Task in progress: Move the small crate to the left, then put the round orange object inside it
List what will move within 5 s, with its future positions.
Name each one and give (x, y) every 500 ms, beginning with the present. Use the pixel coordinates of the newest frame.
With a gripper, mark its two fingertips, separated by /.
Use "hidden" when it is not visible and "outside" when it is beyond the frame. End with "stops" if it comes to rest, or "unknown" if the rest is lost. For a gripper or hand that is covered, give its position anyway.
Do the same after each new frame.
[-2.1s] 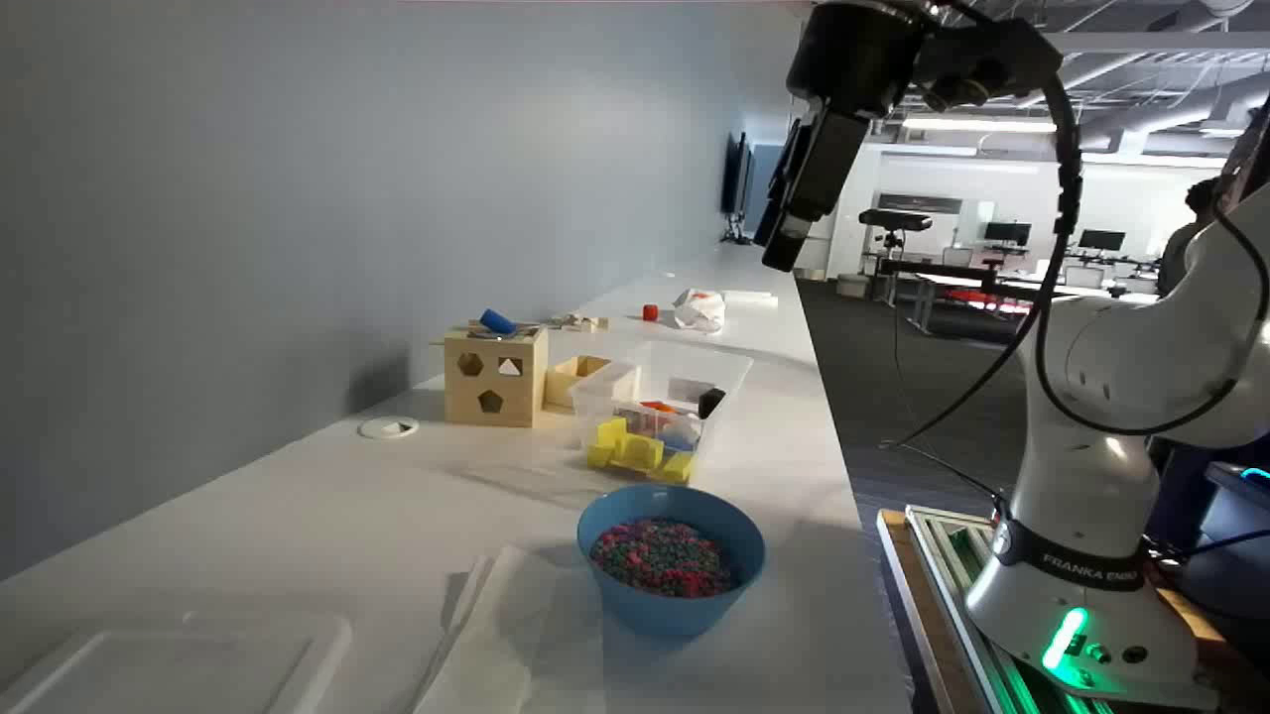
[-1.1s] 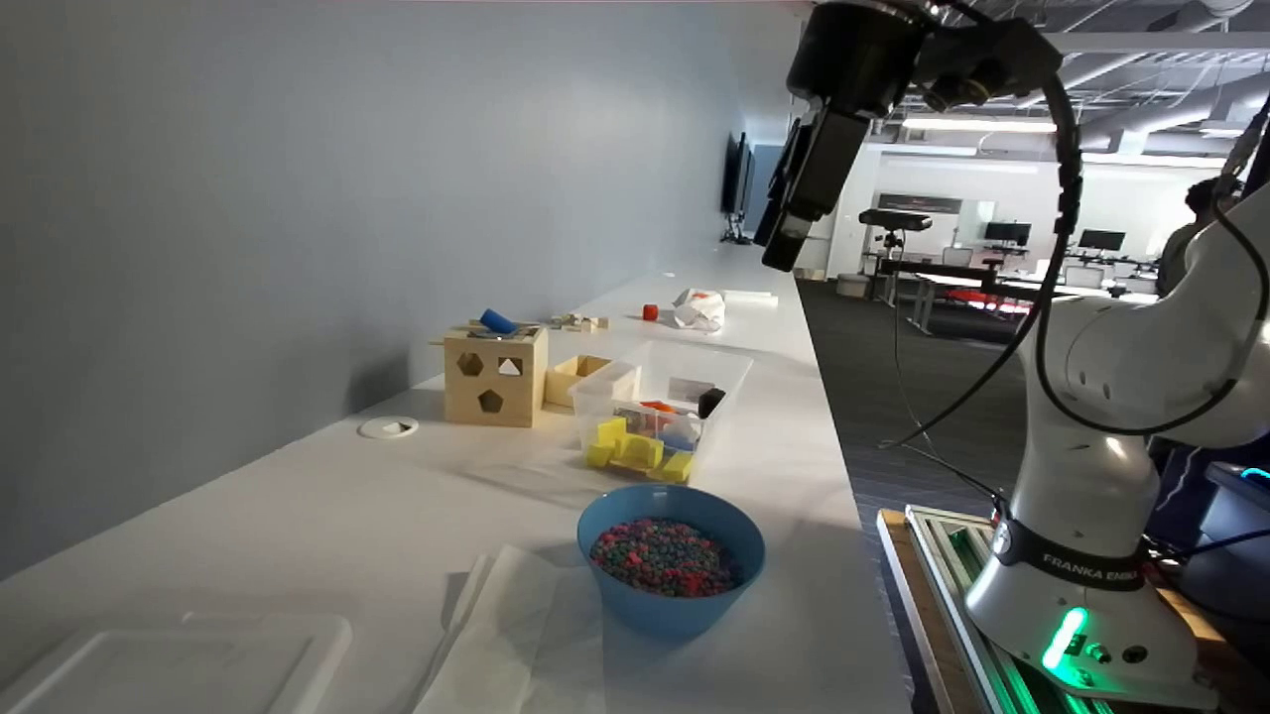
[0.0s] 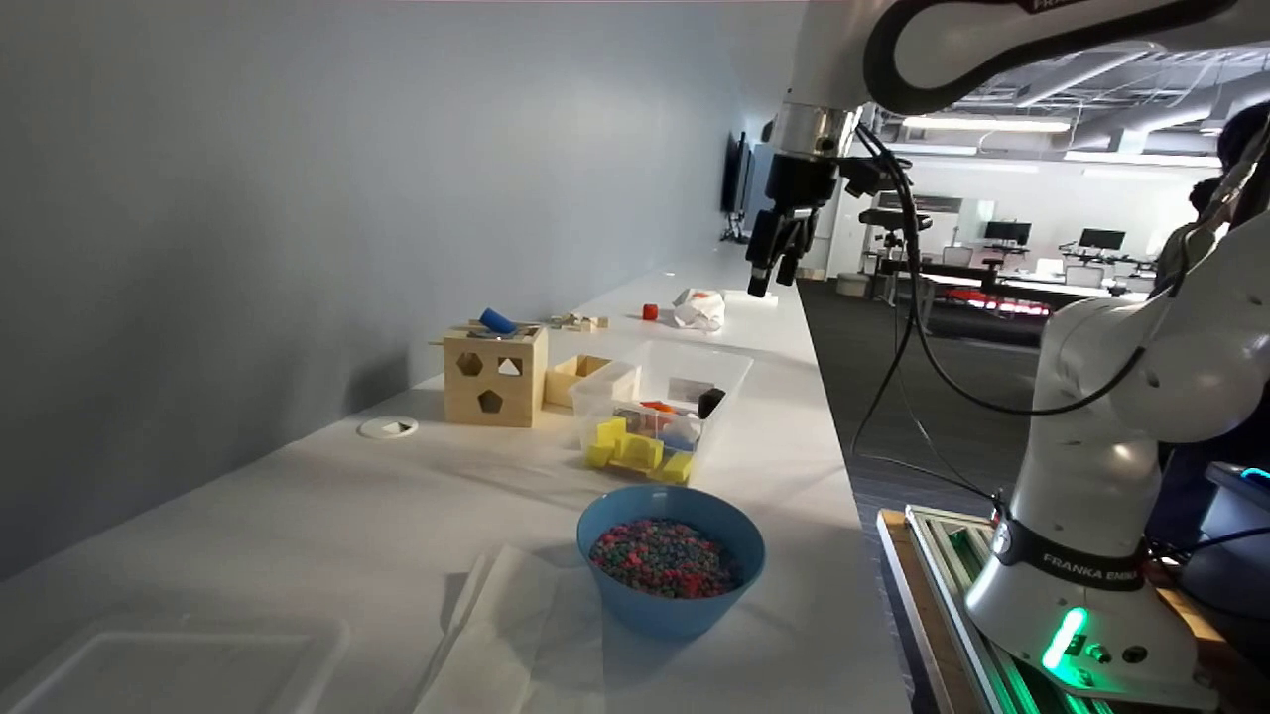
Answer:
gripper: (782, 283)/(755, 294) (780, 284)/(755, 295) (790, 295)/(784, 303) (763, 282)/(754, 287) (741, 272)/(727, 277) (648, 257)/(629, 261) (630, 264)/(611, 269) (605, 313)/(585, 320) (587, 357)/(565, 367) (576, 381)/(559, 390) (589, 390)/(585, 393)

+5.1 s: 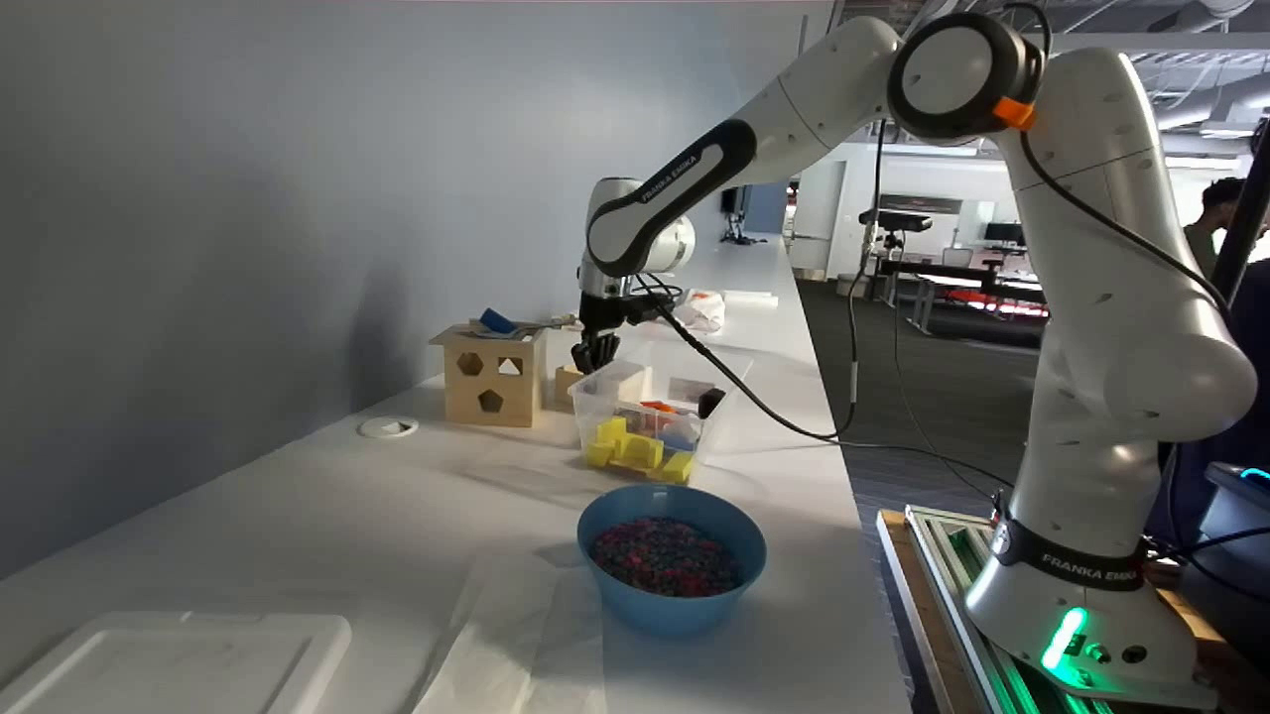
small wooden crate: (601, 389) (667, 355) (698, 288) (608, 274) (518, 260) (447, 284) (388, 334) (376, 379) (416, 417) (432, 446) (411, 464)
gripper: (593, 390)/(591, 392) (661, 365)/(659, 366) (673, 296)/(671, 298) (599, 222)/(596, 223) (494, 252)/(492, 254) (472, 271)/(470, 273) (404, 328)/(402, 330) (396, 428)/(395, 431) (470, 466)/(469, 469) (431, 459)/(429, 461) (406, 473)/(402, 479)

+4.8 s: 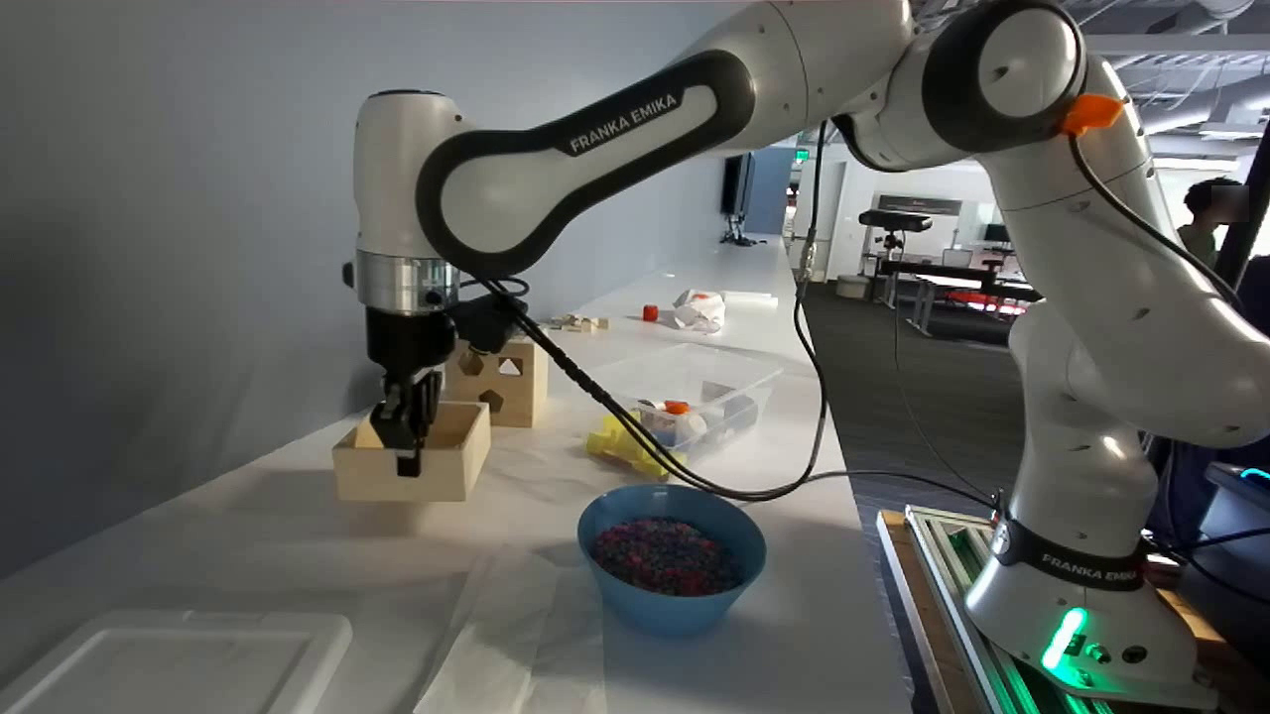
small wooden crate: (413, 452) (409, 482) stops
gripper: (413, 468)/(411, 471) (401, 462)/(386, 482) (450, 359)/(408, 388) (482, 345)/(437, 371) (576, 364)/(530, 391) (693, 384)/(640, 406) (717, 378)/(663, 394) (744, 344)/(701, 366) (750, 345)/(712, 369) (720, 337)/(682, 356) (702, 364)/(667, 384)

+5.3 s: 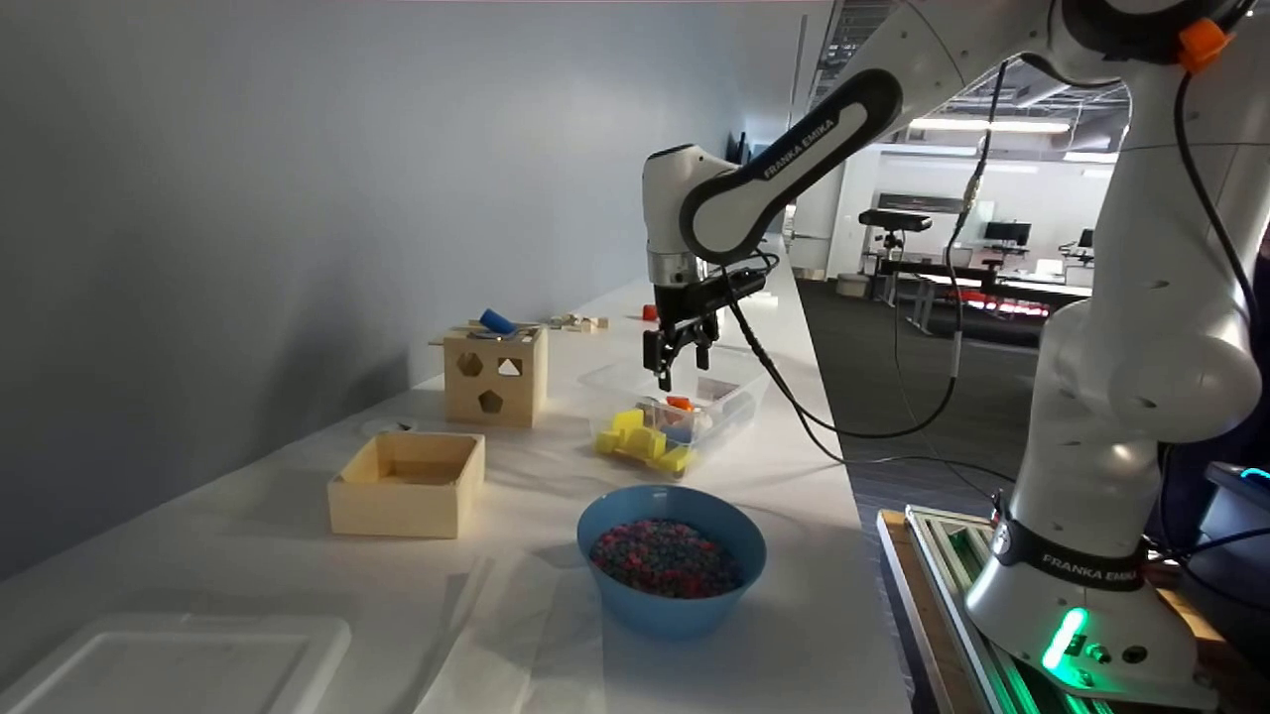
orange ball: (681, 411) (681, 411) (681, 411) (682, 411) (686, 409) (684, 409) (681, 409) (682, 409) (684, 403) (683, 373) (633, 334)
gripper: (701, 367)/(666, 388) (682, 379)/(647, 398) (686, 397)/(654, 418) (700, 403)/(675, 421) (697, 405)/(680, 417) (700, 380)/(675, 404) (699, 390)/(674, 416) (690, 397)/(670, 416) (690, 401)/(673, 415) (693, 365)/(675, 375) (640, 315)/(620, 320)

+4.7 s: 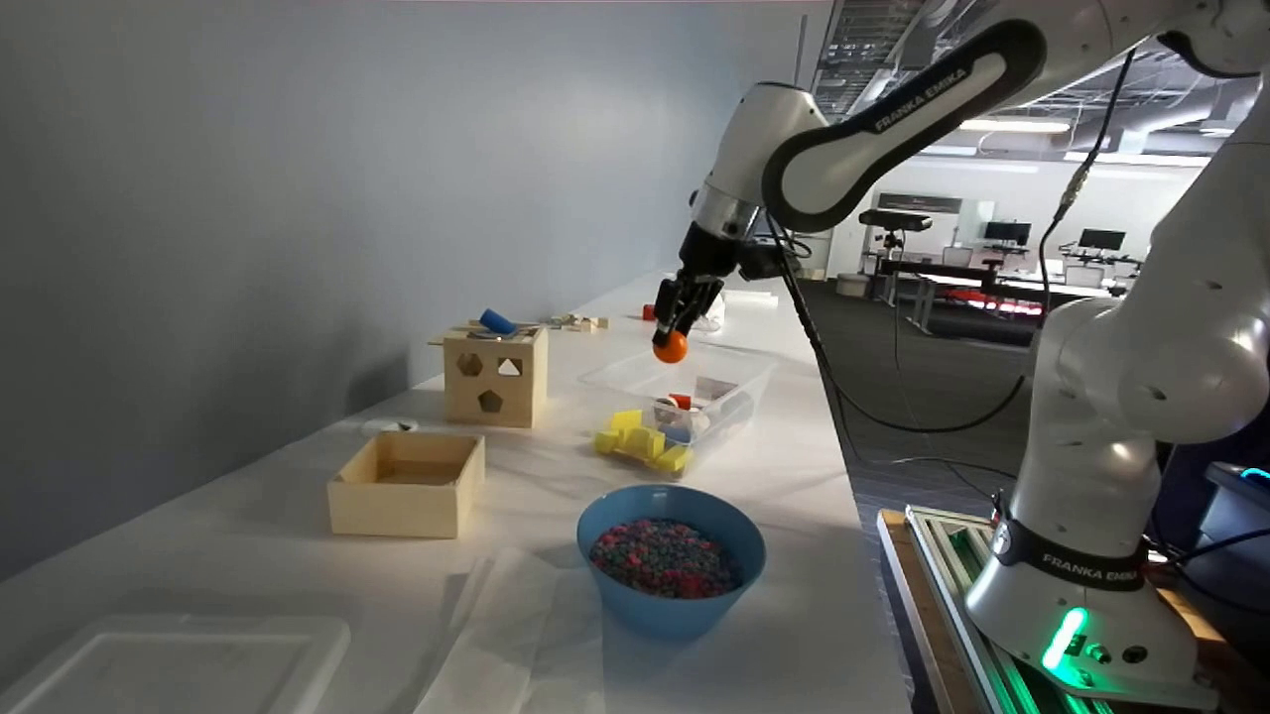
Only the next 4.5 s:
orange ball: (671, 347) (604, 323) (589, 323) (491, 284) (460, 345) (445, 401) (417, 413) (403, 428) (408, 447) (413, 466)
gripper: (677, 340)/(660, 345) (611, 314)/(587, 319) (599, 314)/(574, 320) (504, 266)/(473, 270) (465, 335)/(433, 343) (456, 386)/(424, 403) (427, 392)/(394, 409) (413, 412)/(381, 431) (417, 428)/(384, 450) (415, 369)/(360, 397)

